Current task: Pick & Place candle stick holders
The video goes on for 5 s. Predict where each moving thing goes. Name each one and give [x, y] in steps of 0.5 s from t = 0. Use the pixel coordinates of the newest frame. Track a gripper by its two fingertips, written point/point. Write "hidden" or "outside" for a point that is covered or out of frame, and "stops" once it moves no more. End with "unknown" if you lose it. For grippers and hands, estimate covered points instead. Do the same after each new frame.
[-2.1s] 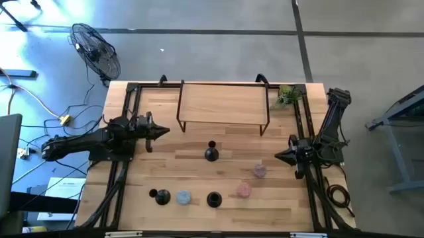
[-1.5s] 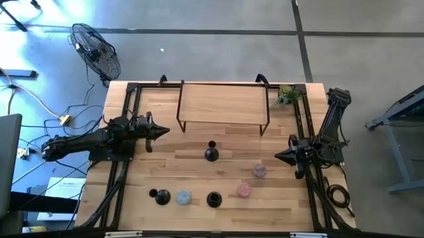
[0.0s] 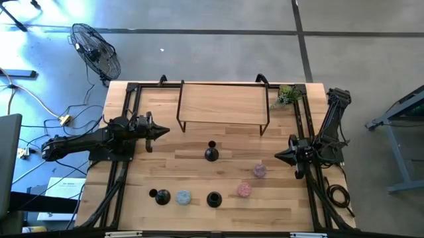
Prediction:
robot's left gripper: [170, 131]/[170, 131] [170, 131]/[170, 131] [170, 129]/[170, 129] [169, 128]/[169, 131] [165, 120]/[164, 127] [164, 123]/[161, 132] stops
robot's right gripper: [274, 156]/[274, 156] [274, 152]/[274, 151] [275, 150]/[275, 150] [277, 148]/[277, 144] [278, 150]/[278, 141] [283, 147]/[283, 135] [275, 126]/[279, 114] [248, 125]/[251, 113] [226, 135]/[227, 124] [218, 144]/[219, 134] [216, 148]/[217, 139]

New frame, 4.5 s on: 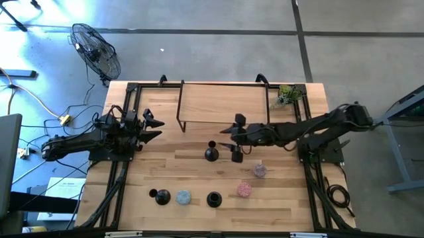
black candlestick holder: [211, 151] [211, 151] [211, 151] [211, 151] [211, 151] [211, 151] [212, 151] [214, 151] [212, 151] [212, 148] [220, 128]
robot's right gripper: [218, 144]/[219, 134] [216, 148]/[217, 139] [212, 150]/[212, 141] [210, 150]/[209, 141] [209, 150]/[209, 141] [209, 150]/[209, 140] [209, 149]/[209, 143] [209, 148]/[209, 144] [209, 148]/[209, 144] [205, 149]/[205, 144] [213, 126]/[214, 122]

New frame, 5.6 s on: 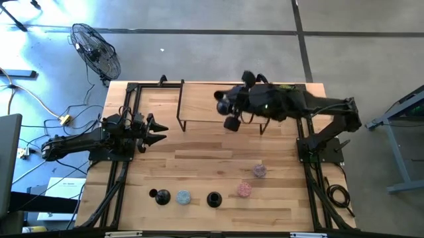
black candlestick holder: [223, 104] [229, 88] [220, 89] [220, 86] [222, 87] stops
robot's right gripper: [217, 97]/[219, 92] [225, 75]/[227, 71] [218, 74]/[220, 71] [219, 75]/[221, 71] [218, 78]/[220, 74] [216, 79]/[218, 75] [214, 83]/[218, 75] [214, 79]/[220, 70] [213, 69]/[219, 59] [223, 95]/[226, 81] [238, 131]/[237, 118]

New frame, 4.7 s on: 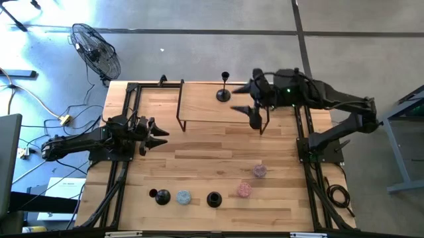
robot's right gripper: [230, 110]/[231, 96] [241, 136]/[240, 123] [241, 141]/[240, 127] [241, 144]/[239, 126] [242, 150]/[241, 133] [251, 150]/[256, 136] [255, 155]/[263, 143] [254, 159]/[264, 149] [258, 167]/[268, 157] [255, 174]/[266, 163] [255, 175]/[266, 165]

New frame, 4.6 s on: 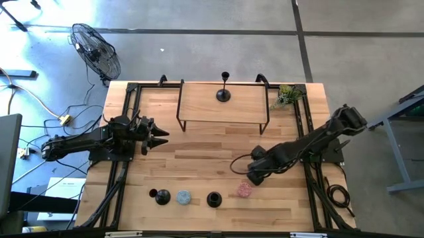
robot's right gripper: [255, 174]/[266, 164] [255, 175]/[266, 165] [254, 173]/[265, 164] [254, 173]/[264, 163] [254, 174]/[264, 163] [255, 176]/[264, 166] [255, 175]/[263, 167] [251, 176]/[258, 167] [245, 170]/[251, 159] [234, 151]/[240, 139] [237, 129]/[244, 117]

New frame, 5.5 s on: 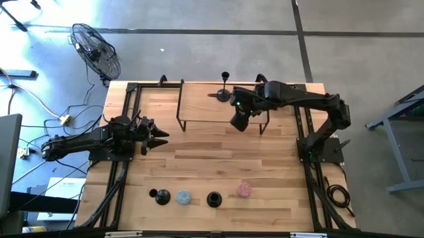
robot's right gripper: [237, 117]/[245, 107] [224, 120]/[231, 110] [218, 117]/[225, 108] [219, 115]/[226, 105] [220, 116]/[227, 107] [218, 119]/[224, 110] [217, 120]/[225, 109] [217, 115]/[225, 105] [215, 112]/[223, 101] [219, 113]/[227, 101] [222, 137]/[231, 122]

